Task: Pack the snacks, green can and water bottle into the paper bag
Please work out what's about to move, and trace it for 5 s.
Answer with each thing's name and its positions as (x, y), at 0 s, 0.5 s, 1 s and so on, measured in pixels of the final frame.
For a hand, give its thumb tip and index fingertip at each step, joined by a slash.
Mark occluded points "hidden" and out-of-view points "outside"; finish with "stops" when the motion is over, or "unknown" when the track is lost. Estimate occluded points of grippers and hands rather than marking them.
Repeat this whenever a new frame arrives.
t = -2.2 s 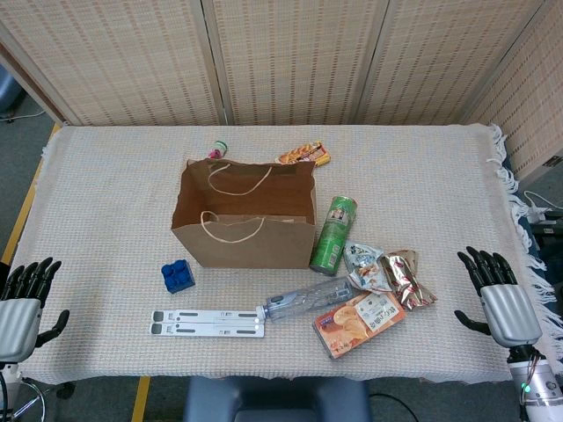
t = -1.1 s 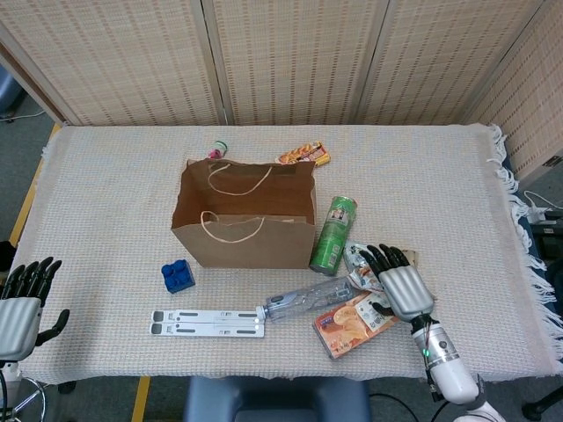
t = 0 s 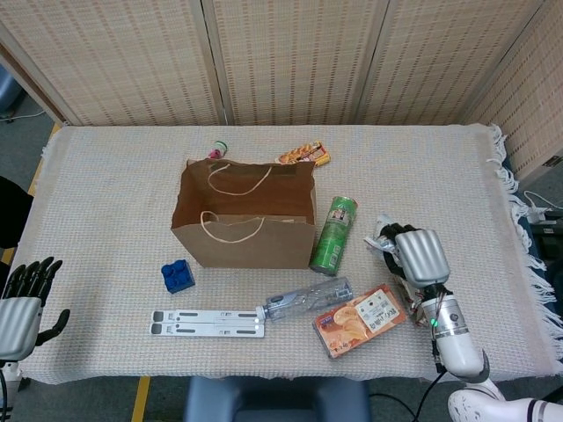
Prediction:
white and blue snack bag: (387, 240) (373, 168) (276, 182) (267, 208) (287, 215) stops
gold foil snack bag: (417, 295) (421, 296) (421, 296) (421, 296) (421, 296) (421, 296) (421, 296) (421, 294) (419, 290) (428, 273) (423, 206)
right robot hand: (384, 252)/(380, 232) (373, 187)/(369, 159) (278, 205)/(269, 173) (268, 222)/(261, 187) (294, 221)/(281, 156) (369, 264)/(359, 200) (418, 320)/(404, 261) (426, 334)/(410, 278) (424, 326)/(410, 276) (430, 301)/(420, 260) (423, 241)/(419, 190)

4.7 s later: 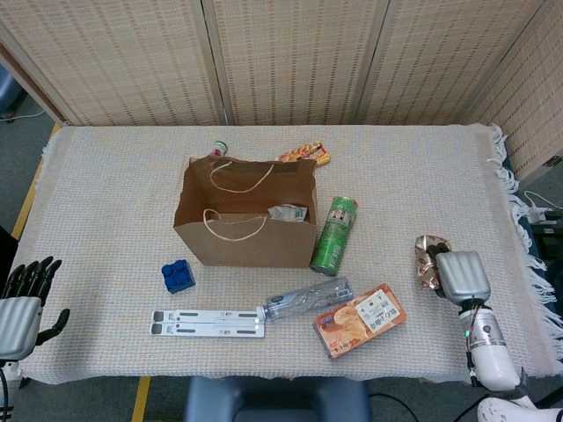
gold foil snack bag: (434, 263) (402, 188) (317, 194) (280, 198) (284, 205) hidden hidden hidden hidden hidden hidden
right robot hand: (435, 288)/(428, 250) (403, 226)/(399, 171) (326, 232)/(311, 178) (287, 231)/(275, 183) (288, 225)/(283, 161) (324, 227)/(319, 156) (390, 260)/(366, 202) (361, 265)/(337, 224) (340, 265)/(317, 236) (339, 261)/(317, 236) (343, 249)/(317, 239)

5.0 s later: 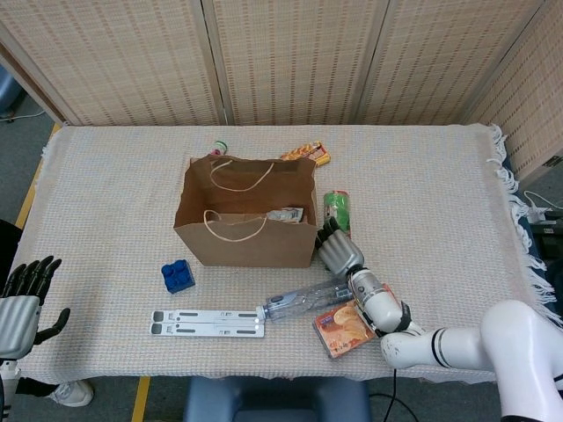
green can: (337, 230) (350, 229) (349, 230) (349, 230) (350, 227) (351, 225) (351, 224) (361, 222) (387, 156) (310, 152) (283, 187)
right robot hand: (343, 249)/(317, 239) (347, 250)/(317, 235) (348, 251)/(322, 233) (355, 253)/(329, 230) (358, 250)/(333, 239) (359, 247)/(332, 243) (359, 242)/(330, 242) (362, 236)/(342, 231) (390, 199)/(376, 170) (338, 197)/(316, 158) (308, 223)/(286, 185)

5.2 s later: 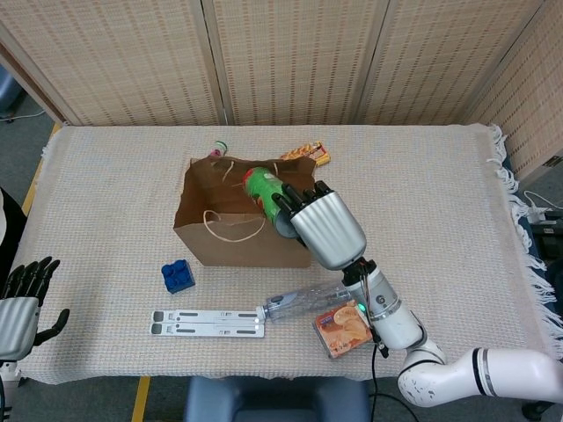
green can: (273, 201) (295, 212) (302, 217) (303, 218) (303, 218) (303, 218) (303, 218) (303, 218) (303, 218) hidden (303, 218)
orange and blue snack box: (360, 321) (360, 321) (360, 321) (360, 321) (360, 321) (360, 321) (358, 320) (349, 306) (341, 246) (326, 193) (302, 174)
right robot hand: (296, 234)/(274, 196) (313, 222)/(296, 170) (361, 238)/(350, 177) (403, 313)/(377, 255) (405, 347)/(368, 293) (393, 339)/(359, 289) (385, 339)/(354, 291) (376, 325)/(355, 277) (367, 272)/(351, 212) (358, 219)/(346, 156) (331, 198)/(316, 140)

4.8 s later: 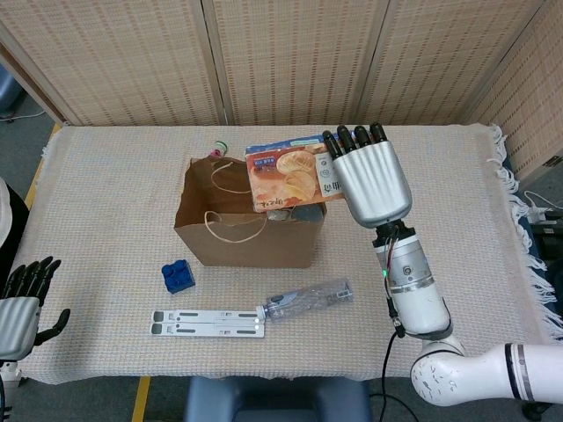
orange and blue snack box: (302, 171) (302, 177) (295, 184) (272, 189) (267, 193) stops
clear water bottle: (306, 299) (306, 299) (306, 299) (306, 299) (306, 299) (306, 299) (306, 299) (306, 299) (303, 303) (300, 270) (287, 204)
right robot hand: (343, 193)/(325, 133) (313, 207)/(303, 151) (295, 218)/(285, 152) (298, 215)/(280, 138) (362, 239)/(329, 166) (383, 305)/(351, 247) (352, 320)/(322, 268) (324, 317)/(299, 275) (319, 318)/(300, 282) (320, 289)/(309, 251) (308, 228)/(305, 185)

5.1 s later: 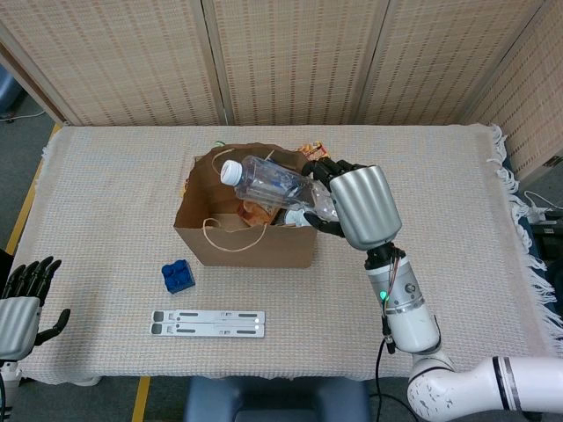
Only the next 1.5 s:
clear water bottle: (283, 189) (234, 169) (244, 196) (261, 207)
right robot hand: (305, 215)/(304, 171) (255, 197)/(252, 154) (269, 214)/(260, 163) (288, 215)/(274, 146)

